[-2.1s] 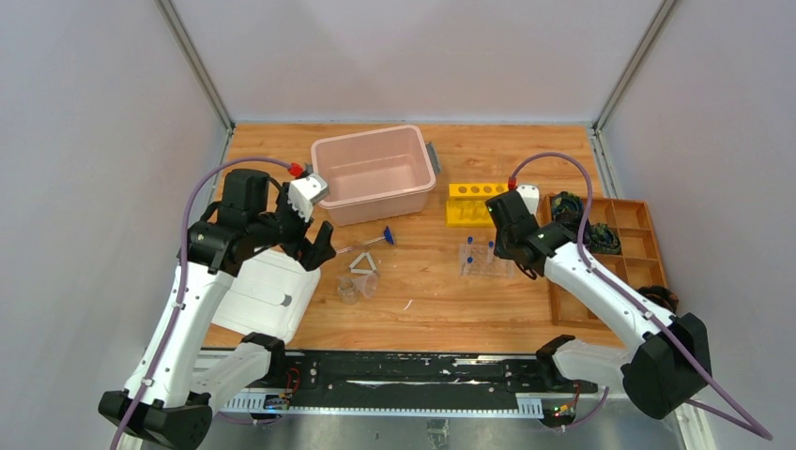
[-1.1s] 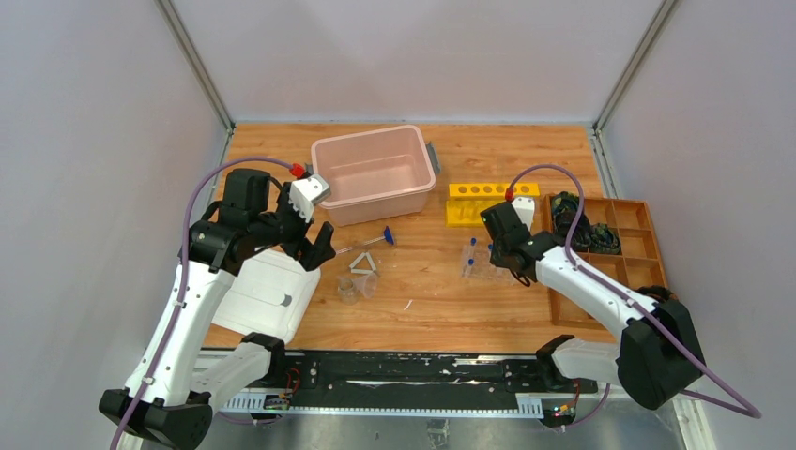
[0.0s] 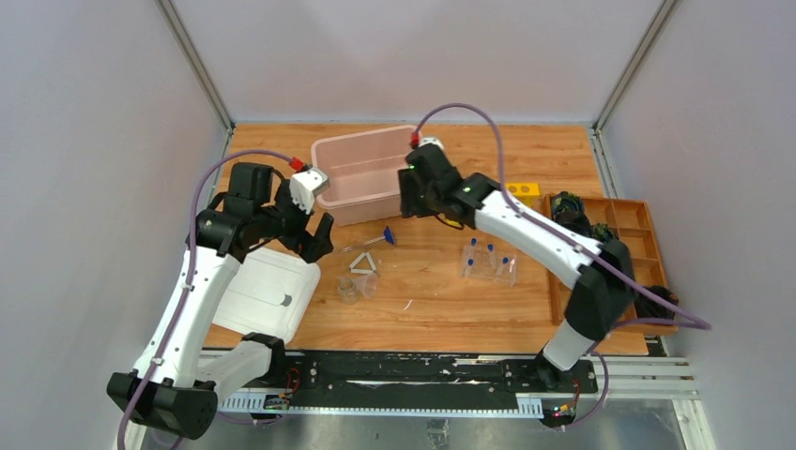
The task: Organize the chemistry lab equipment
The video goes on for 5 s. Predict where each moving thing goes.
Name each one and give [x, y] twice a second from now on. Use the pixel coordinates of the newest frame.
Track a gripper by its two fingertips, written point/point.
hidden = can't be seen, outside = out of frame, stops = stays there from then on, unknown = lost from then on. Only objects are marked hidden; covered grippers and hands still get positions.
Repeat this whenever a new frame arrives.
graduated cylinder with blue base: [367, 242] [367, 242] [369, 242] [366, 227] [373, 151] [380, 171] [383, 175] [389, 188] [392, 199] stops
robot's left gripper: [306, 223]/[333, 247] [295, 225]/[324, 246] [295, 225]/[324, 246] [288, 208]/[319, 229] [286, 206]/[318, 226] [291, 214]/[320, 233] [294, 219]/[321, 238] [291, 221]/[319, 244] [293, 222]/[320, 244] [275, 219]/[306, 238] [265, 220]/[297, 236]
robot's right gripper: [404, 207]/[423, 204] [388, 234]/[399, 230] [395, 238]/[395, 238] [402, 227]/[402, 227] [405, 153]/[405, 153] [414, 197]/[414, 197] [411, 199]/[411, 199] [406, 187]/[407, 187] [395, 179]/[419, 173] [360, 243]/[384, 225] [342, 297]/[360, 277]

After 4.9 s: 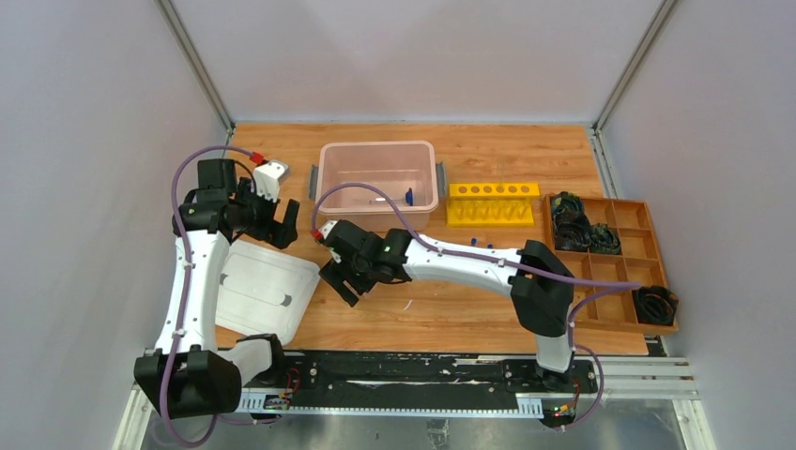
small glass beaker: hidden hidden [347, 293] hidden hidden hidden hidden hidden [368, 200] stops
clear plastic funnel: hidden [366, 287] [364, 290] [361, 292] [352, 299] [342, 303] [344, 302] [350, 299] [355, 296] [354, 298] [347, 300]
robot's left gripper: [265, 220]/[297, 235] [267, 222]/[299, 238] [265, 223]/[297, 238] [266, 226]/[298, 241] [275, 236]/[304, 250] [279, 240]/[306, 256] [277, 239]/[304, 256] [273, 237]/[302, 254] stops
robot's right gripper: [345, 298]/[364, 276] [338, 295]/[351, 279] [340, 293]/[348, 283] [334, 229]/[344, 219] [351, 177]/[361, 171] [347, 193]/[356, 188] [338, 189]/[359, 178] [350, 220]/[365, 210] [367, 255]/[378, 247] [371, 268]/[378, 263] [380, 271]/[380, 271]

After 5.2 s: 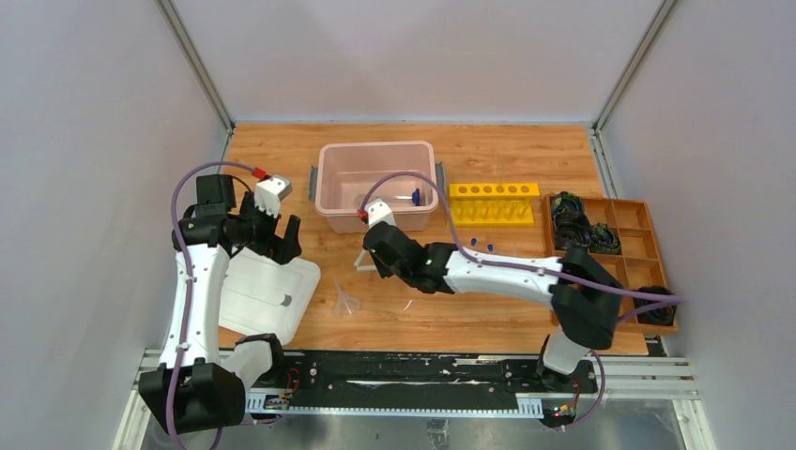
white clay triangle: [367, 262] [374, 224] [379, 202] [381, 202] [382, 203] [382, 203] [382, 203] hidden [382, 203] hidden [382, 203]
clear plastic funnel: [345, 301] [349, 300] [353, 298] [354, 297] hidden hidden hidden [361, 223] [374, 202] hidden [376, 200]
robot's left gripper: [271, 233]/[301, 250] [272, 233]/[302, 250] [273, 233]/[302, 250] [270, 234]/[300, 251] [258, 236]/[288, 254] [255, 240]/[285, 260] [249, 245]/[279, 266] [250, 247]/[279, 267] [242, 244]/[274, 262] [228, 249]/[261, 264] [228, 249]/[261, 263]
robot's right gripper: [378, 256]/[378, 256] [379, 174]/[379, 174] [380, 197]/[396, 190] [356, 224]/[378, 207] [358, 312]/[371, 293] [361, 301]/[370, 283] [352, 292]/[352, 292] [361, 254]/[361, 254] [386, 176]/[388, 176] [376, 184]/[403, 178] [336, 296]/[339, 268]

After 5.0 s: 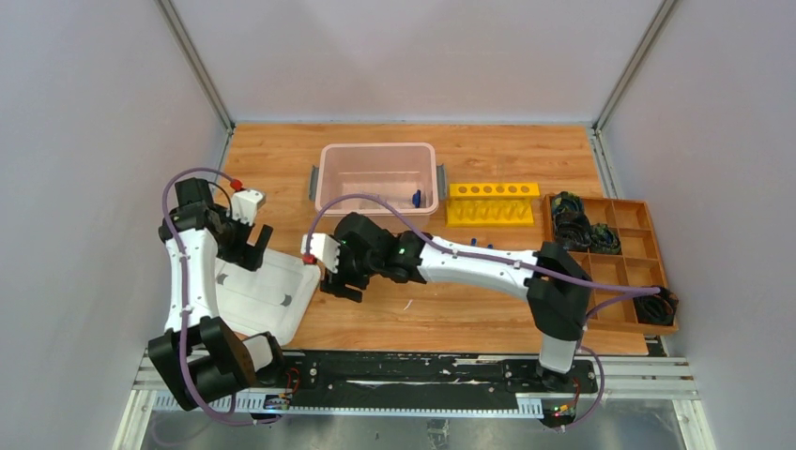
white bin lid: [264, 293] [260, 293] [255, 293] [254, 290] [257, 276] [269, 272] stops
robot's left gripper: [227, 249]/[261, 263] [232, 261]/[265, 274] [227, 265]/[259, 276] [231, 256]/[262, 271] [241, 226]/[272, 249] [237, 201]/[270, 236] [278, 264]/[295, 294] [297, 282]/[303, 306] [299, 286]/[308, 306] [300, 288]/[308, 305] [308, 285]/[316, 302]
robot's right gripper: [335, 295]/[338, 268] [325, 317]/[318, 292] [311, 319]/[304, 302] [306, 310]/[304, 306] [301, 307]/[301, 307] [306, 275]/[306, 275] [332, 289]/[337, 259] [357, 258]/[379, 230] [374, 246]/[397, 230] stops

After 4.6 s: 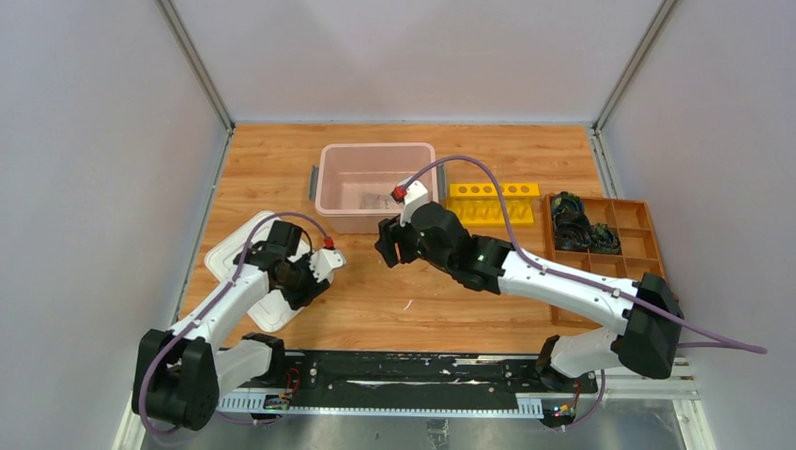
white bin lid: [267, 271] [266, 271] [265, 262] [270, 234] [254, 229] [261, 224] [276, 230] [288, 226] [296, 192] [376, 111] [384, 144]
robot's left gripper: [302, 288]/[310, 303] [305, 290]/[313, 306] [306, 291]/[306, 291] [287, 275]/[287, 275] [267, 267]/[267, 268] [268, 269]/[268, 269] [276, 273]/[276, 274] [272, 263]/[272, 264] [258, 185]/[285, 232] [264, 160]/[304, 192] [273, 178]/[310, 200]
robot's right gripper: [377, 243]/[397, 231] [379, 245]/[399, 234] [382, 242]/[401, 232] [377, 247]/[399, 227] [367, 263]/[375, 224] [342, 251]/[342, 212] [321, 267]/[313, 232] [306, 247]/[305, 243] [309, 206]/[311, 200] [401, 104]/[406, 103] [409, 132]/[411, 135]

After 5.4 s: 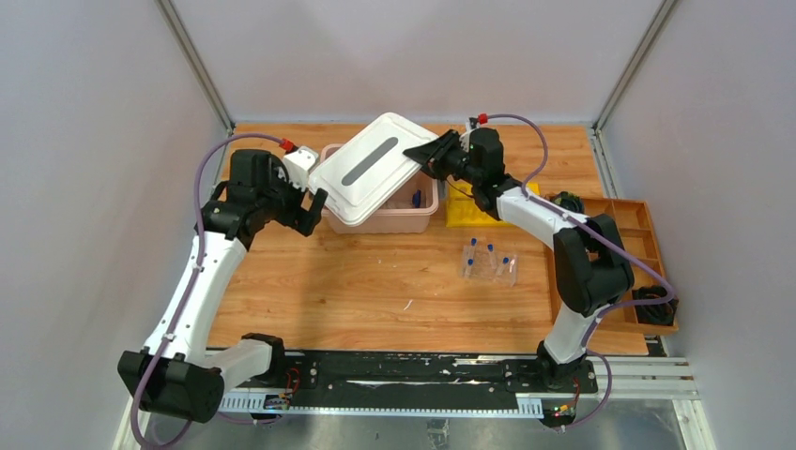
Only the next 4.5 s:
robot's left gripper: [288, 196]/[321, 216] [299, 196]/[330, 215] [300, 196]/[330, 215] [296, 196]/[327, 215] [292, 191]/[324, 211] [293, 186]/[326, 201] stops
robot's right gripper: [405, 153]/[407, 156] [409, 163]/[416, 175] [410, 178]/[428, 194] [409, 190]/[432, 202] [423, 192]/[453, 200] [429, 152]/[450, 151] [425, 161]/[444, 158] [430, 168]/[440, 167] [432, 175]/[442, 175] [429, 181]/[439, 182]

